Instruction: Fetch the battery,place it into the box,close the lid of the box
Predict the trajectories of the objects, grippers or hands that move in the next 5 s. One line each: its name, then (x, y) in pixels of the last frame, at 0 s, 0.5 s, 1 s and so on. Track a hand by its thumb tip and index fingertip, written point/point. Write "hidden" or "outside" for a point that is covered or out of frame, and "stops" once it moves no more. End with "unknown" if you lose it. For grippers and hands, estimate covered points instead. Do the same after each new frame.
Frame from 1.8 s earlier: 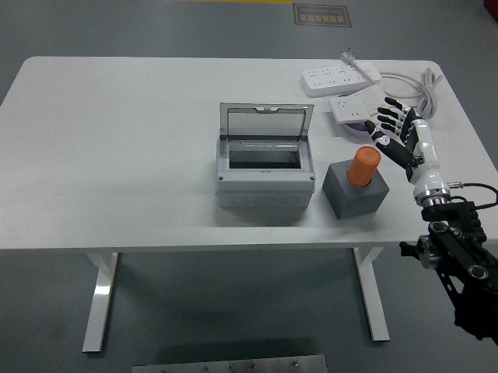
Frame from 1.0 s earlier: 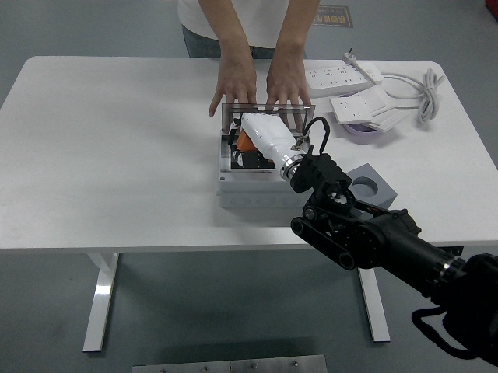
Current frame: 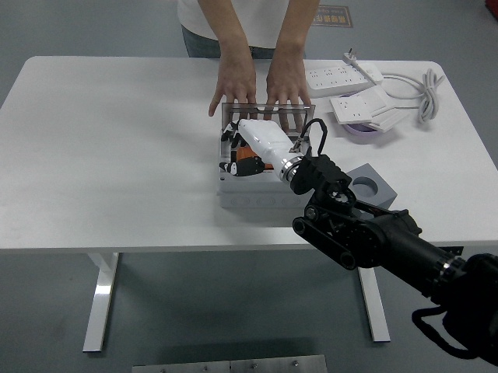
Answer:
tinted transparent box lid: (266, 121) (267, 121) (266, 120) (265, 122) (265, 123) (265, 123) (265, 123) (265, 123) (265, 124) (265, 128) (265, 131)
white and black robot hand: (221, 165)/(223, 139) (227, 155)/(232, 128) (241, 143)/(250, 116) (255, 140)/(263, 128) (263, 121)/(272, 118) (265, 100)/(279, 103) (255, 87)/(272, 85) (249, 90)/(268, 85) (248, 105)/(266, 98) (250, 114)/(268, 110) (251, 122)/(270, 119)

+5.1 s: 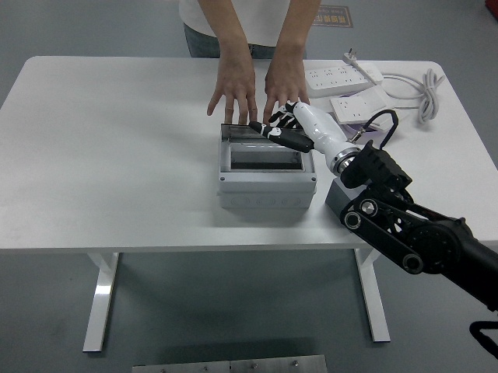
tinted transparent box lid: (265, 132) (265, 134) (265, 136) (265, 138) (265, 147) (265, 154) stops
white and black robot hand: (251, 124)/(270, 120) (248, 131)/(268, 127) (248, 132)/(268, 129) (245, 132)/(264, 128) (245, 134)/(264, 131) (253, 126)/(272, 125) (299, 99)/(311, 99) (401, 94)/(384, 94) (493, 109)/(466, 98) outside outside
human hand on the left: (209, 114)/(228, 131) (209, 113)/(227, 130) (209, 113)/(228, 130) (209, 113)/(228, 130) (208, 114)/(228, 130) (197, 53)/(187, 63) (157, 54)/(149, 63) outside outside outside outside

